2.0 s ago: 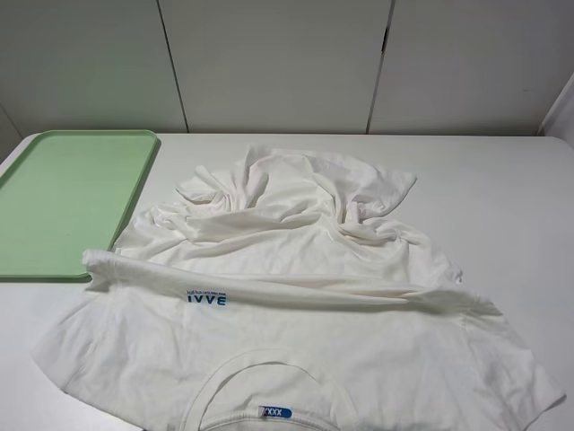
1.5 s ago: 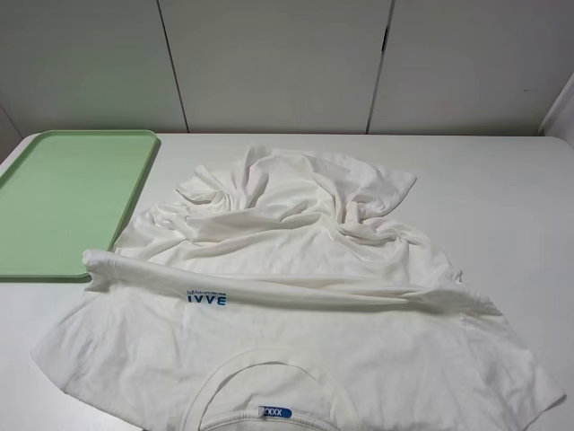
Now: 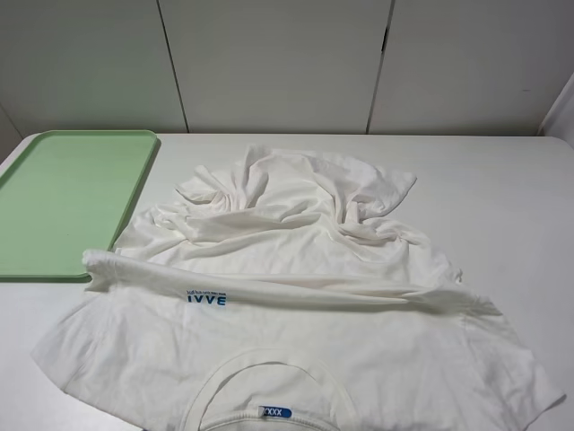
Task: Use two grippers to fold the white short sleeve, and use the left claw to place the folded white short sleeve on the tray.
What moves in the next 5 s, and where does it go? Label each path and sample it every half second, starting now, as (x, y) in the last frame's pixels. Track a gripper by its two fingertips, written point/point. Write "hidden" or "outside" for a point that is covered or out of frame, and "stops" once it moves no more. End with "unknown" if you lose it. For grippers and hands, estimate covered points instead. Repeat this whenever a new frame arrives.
left gripper: outside outside (39, 278)/(0, 251) (75, 311)/(41, 284) (70, 309)/(39, 284) (69, 310)/(39, 285) (75, 306)/(44, 281) (83, 297)/(56, 272) (87, 301)/(82, 269) (109, 292)/(111, 265) (110, 302)/(117, 276)
right gripper: outside (526, 210)/(572, 153) (444, 246)/(474, 174) (431, 282)/(449, 269) (441, 304)/(439, 293) (470, 321)/(445, 315) (478, 337)/(451, 326) (488, 340)/(452, 306) stops

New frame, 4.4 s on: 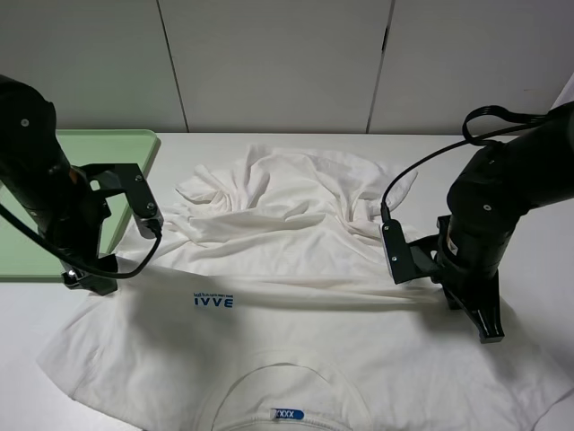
white short-sleeve shirt: (297, 309) (296, 309) (296, 310) (294, 302) (298, 194) (283, 100) (288, 183) (287, 224) (282, 234) (287, 273) (287, 285)
left gripper: (109, 290)/(110, 263) (110, 300)/(116, 274) (111, 309)/(121, 285) (107, 293)/(119, 267) (53, 216)/(77, 171) outside outside (43, 148)/(61, 102) (60, 177)/(84, 136) (36, 236)/(88, 217) (20, 287)/(78, 264)
right gripper: (491, 340)/(455, 307) (490, 340)/(454, 307) (489, 340)/(453, 307) (483, 330)/(449, 295) outside outside outside (482, 114)/(469, 64) (475, 168)/(456, 128) (519, 232)/(473, 199) (527, 265)/(480, 238)

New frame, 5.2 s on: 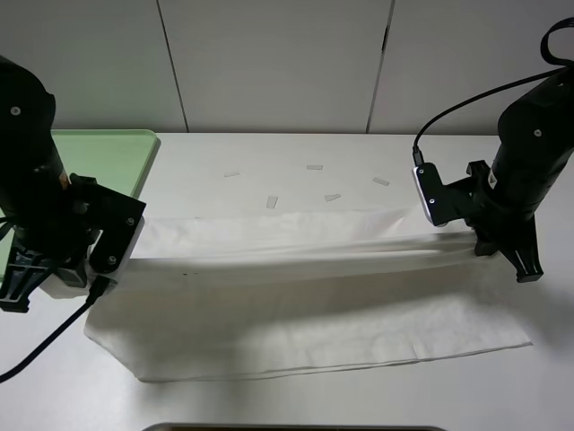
white short-sleeve shirt: (287, 289) (287, 284) (283, 295) (285, 297) (286, 298) (282, 299) stops
left gripper: (13, 308)/(74, 283) (1, 281)/(56, 251) (0, 289)/(38, 260) (0, 321)/(44, 294) (1, 349)/(48, 325) (7, 364)/(40, 351) (1, 348)/(22, 339) (0, 270)/(16, 240) outside outside outside
right gripper: (529, 278)/(483, 252) (535, 249)/(485, 213) (552, 269)/(492, 233) (550, 301)/(488, 264) (545, 326)/(485, 293) (530, 332)/(486, 317) (541, 326)/(499, 316) (563, 276)/(513, 246) (567, 255)/(515, 218) (563, 251)/(513, 215) (559, 248)/(510, 214)

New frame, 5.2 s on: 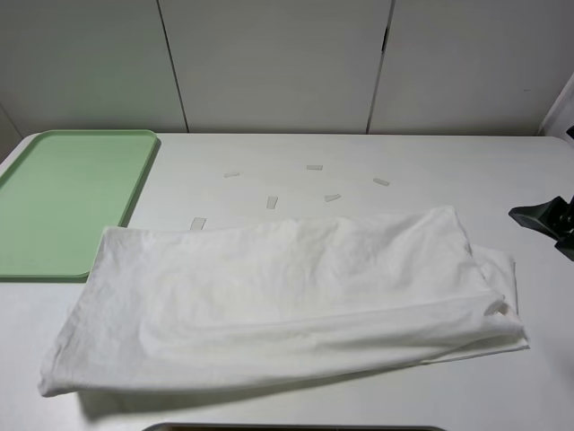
white short-sleeve shirt: (278, 299) (278, 299) (278, 299) (278, 299) (278, 299) (278, 299) (278, 299) (278, 299) (278, 299) (278, 299) (300, 291)
right gripper: (558, 247)/(509, 214) (555, 244)/(508, 212) (535, 233)/(511, 213) (500, 214)/(518, 215) (465, 195)/(525, 218) (446, 199)/(502, 211) (444, 203)/(504, 199) (458, 235)/(513, 232) (442, 245)/(494, 241) (425, 251)/(472, 243) (439, 236)/(472, 229)

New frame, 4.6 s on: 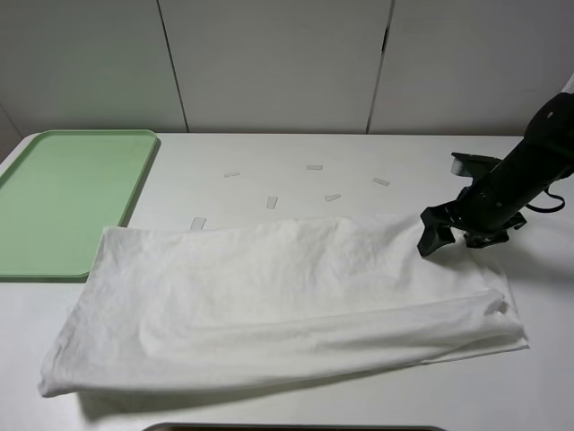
white short-sleeve shirt: (278, 299) (308, 288) (338, 277) (340, 275) (321, 281) (309, 285) stops
right gripper: (422, 252)/(467, 243) (445, 230)/(473, 224) (468, 208)/(479, 204) (446, 205)/(451, 201) (399, 218)/(405, 214) (338, 236)/(358, 235) (380, 197)/(425, 189) (447, 155)/(502, 140) (547, 118)/(572, 103) outside outside

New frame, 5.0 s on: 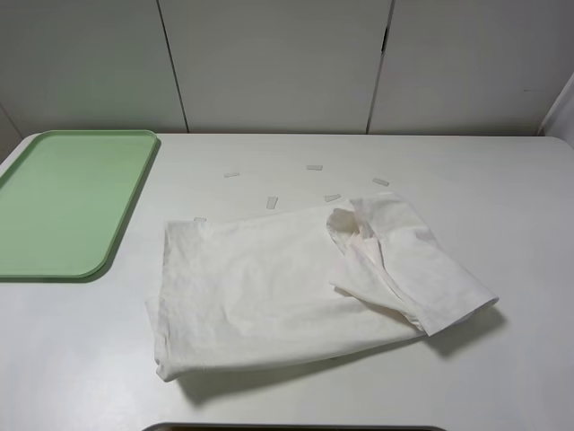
white short-sleeve shirt: (309, 284) (309, 284) (309, 284) (309, 284) (309, 284) (309, 284) (309, 284) (309, 284) (309, 284) (309, 284) (269, 282)
left gripper: outside outside outside outside outside outside (100, 240)/(29, 275) (157, 272)/(97, 296) (198, 279)/(143, 299) (205, 284)/(156, 292) (155, 270)/(133, 271)

